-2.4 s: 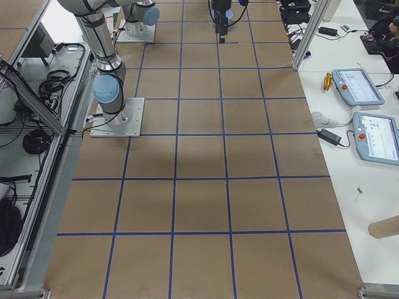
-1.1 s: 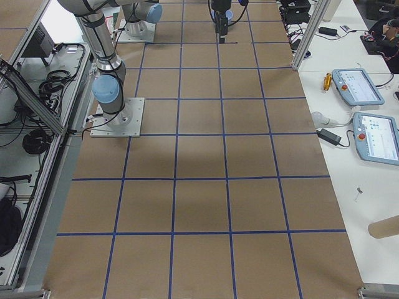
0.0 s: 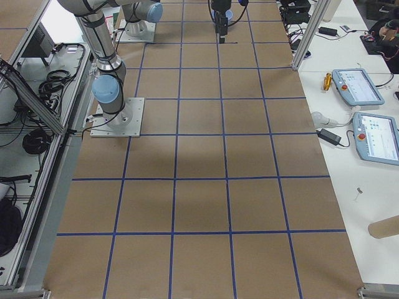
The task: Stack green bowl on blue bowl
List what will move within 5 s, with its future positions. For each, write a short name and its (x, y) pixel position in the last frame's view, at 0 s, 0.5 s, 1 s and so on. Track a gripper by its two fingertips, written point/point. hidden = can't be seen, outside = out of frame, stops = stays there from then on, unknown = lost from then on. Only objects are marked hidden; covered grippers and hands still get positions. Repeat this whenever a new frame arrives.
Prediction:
robot's left gripper: outside outside outside outside outside outside outside outside outside outside (216, 2)/(216, 2)

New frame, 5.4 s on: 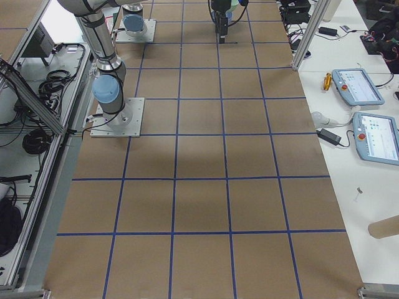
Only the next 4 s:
green bowl: (231, 3) (229, 8) (227, 12) stops
robot's left gripper: (213, 7)/(213, 8) (210, 11)/(210, 11) (209, 12)/(209, 12) (212, 9)/(205, 12) (213, 1)/(204, 7) outside/(207, 1) outside outside outside

